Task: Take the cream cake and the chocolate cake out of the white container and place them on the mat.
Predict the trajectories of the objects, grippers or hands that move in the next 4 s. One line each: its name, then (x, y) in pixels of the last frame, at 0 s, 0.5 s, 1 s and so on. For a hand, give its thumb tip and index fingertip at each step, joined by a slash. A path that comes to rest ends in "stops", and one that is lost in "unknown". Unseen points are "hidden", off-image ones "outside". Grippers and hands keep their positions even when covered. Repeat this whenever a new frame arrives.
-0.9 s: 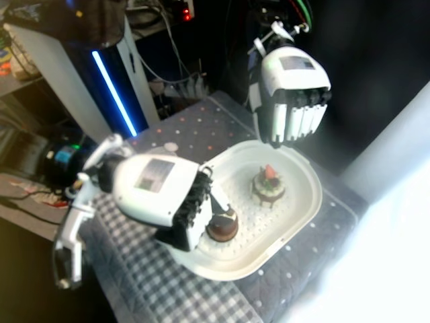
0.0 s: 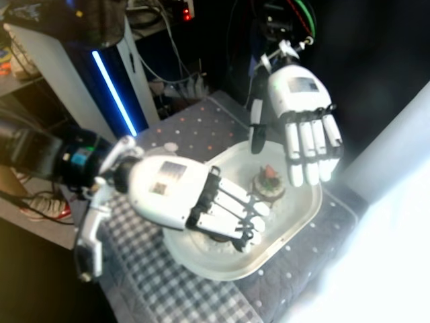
cream cake with strawberry: (268, 186) (268, 186) (268, 186) (267, 179) (265, 168) (259, 156) (232, 143) (206, 130) (190, 122)
left robot hand: (227, 204)/(267, 211) (225, 208)/(257, 215) (222, 211)/(247, 219) (214, 210)/(236, 218) (201, 205)/(224, 212) (188, 198)/(211, 204) (168, 176)/(189, 182) (149, 154)/(168, 160) (138, 141)/(155, 147)
right robot hand: (256, 151)/(297, 184) (251, 158)/(286, 196) (246, 165)/(276, 207) (247, 166)/(271, 203) (250, 162)/(271, 189) (247, 156)/(266, 175) (222, 144)/(236, 159) (196, 131)/(207, 144) (180, 124)/(189, 135)

